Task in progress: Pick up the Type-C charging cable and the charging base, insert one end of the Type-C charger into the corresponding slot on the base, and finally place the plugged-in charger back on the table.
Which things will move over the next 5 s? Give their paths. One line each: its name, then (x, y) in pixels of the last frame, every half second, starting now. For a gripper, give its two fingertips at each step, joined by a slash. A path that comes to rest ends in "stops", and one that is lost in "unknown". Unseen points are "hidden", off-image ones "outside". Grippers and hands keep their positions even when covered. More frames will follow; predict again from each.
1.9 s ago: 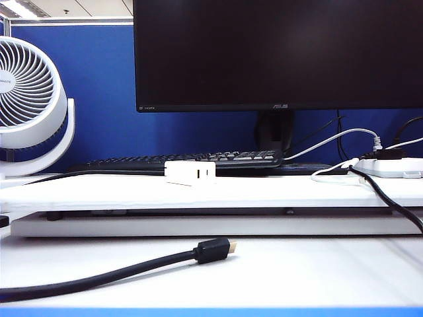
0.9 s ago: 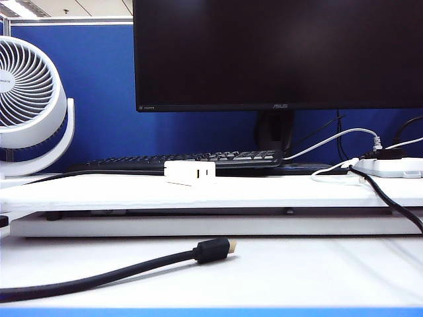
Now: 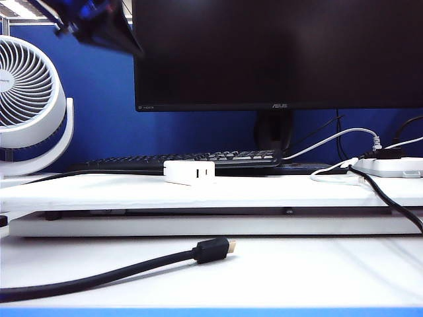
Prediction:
robot's left gripper: (145, 57)/(147, 56) (169, 150)/(180, 150) (180, 132)/(185, 156) (189, 160)/(187, 187) (187, 159)/(188, 172) (204, 119)/(204, 132) (207, 152)/(204, 166) (205, 175)/(204, 183) (182, 167)/(188, 174) (194, 160)/(202, 168) (191, 180)/(199, 191)

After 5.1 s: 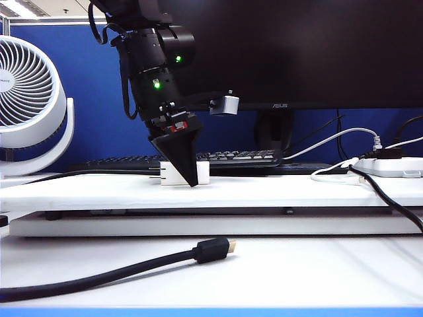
white charging base: (184, 173) (186, 172) (211, 23) hidden hidden hidden hidden hidden hidden hidden hidden
robot's left gripper: (190, 180)/(199, 191) (193, 180)/(197, 186) (221, 33)/(229, 23) outside outside outside outside stops
robot's right gripper: outside outside outside (345, 73)/(345, 73) (339, 140)/(350, 139) (339, 177)/(346, 173) (343, 194)/(349, 189) (344, 192)/(350, 187) (325, 146)/(332, 142) (330, 167)/(334, 164) (337, 187)/(341, 184)

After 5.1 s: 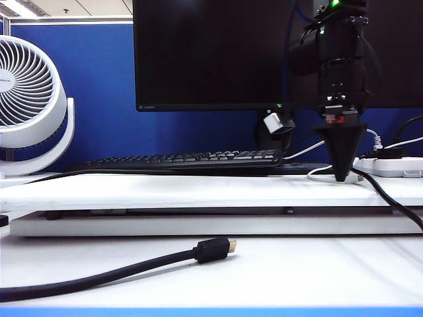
white Type-C cable: (343, 164) (343, 164) (343, 164) (343, 164) (343, 164) (343, 164) (343, 164) (343, 165) (342, 165) (330, 158) (319, 111)
robot's right gripper: (339, 187)/(343, 184) (346, 187)/(349, 183) (348, 187)/(351, 184) (353, 186)/(353, 185) (359, 186)/(360, 184) (353, 191)/(355, 189) (345, 192)/(352, 189) (343, 192)/(350, 189) (346, 191)/(347, 190) (309, 176)/(310, 176) (245, 51)/(246, 52)

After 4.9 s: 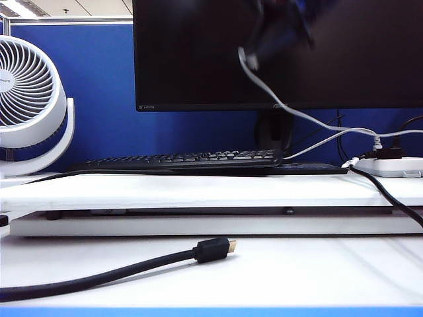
white Type-C cable: (315, 118) (353, 63) (402, 34) hidden (357, 77) (356, 75) (356, 74) (358, 73) (357, 74) (355, 75) (348, 81)
robot's right gripper: (247, 64)/(248, 66) outside outside stops

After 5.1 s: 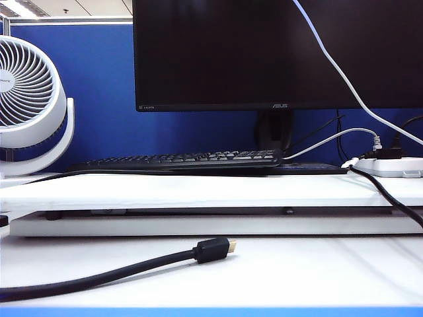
white Type-C cable: (348, 82) (347, 83) (353, 77) (357, 74) (354, 78) (351, 80) (348, 82) stops

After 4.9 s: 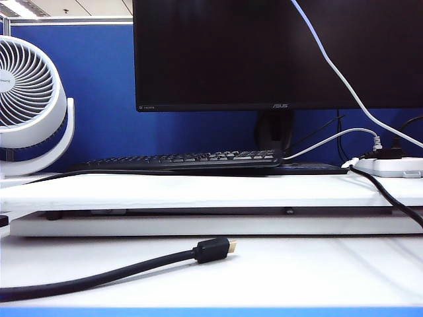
white charging base: hidden hidden hidden hidden hidden hidden hidden hidden hidden (225, 84) (253, 152)
white Type-C cable: (346, 84) (348, 82) (347, 82) (342, 87) (338, 90) (366, 64) (363, 66) (315, 95) (258, 137) (268, 169) (274, 173)
robot's left gripper: outside outside outside outside outside outside outside outside outside (229, 112)/(247, 95) (256, 161)/(277, 156)

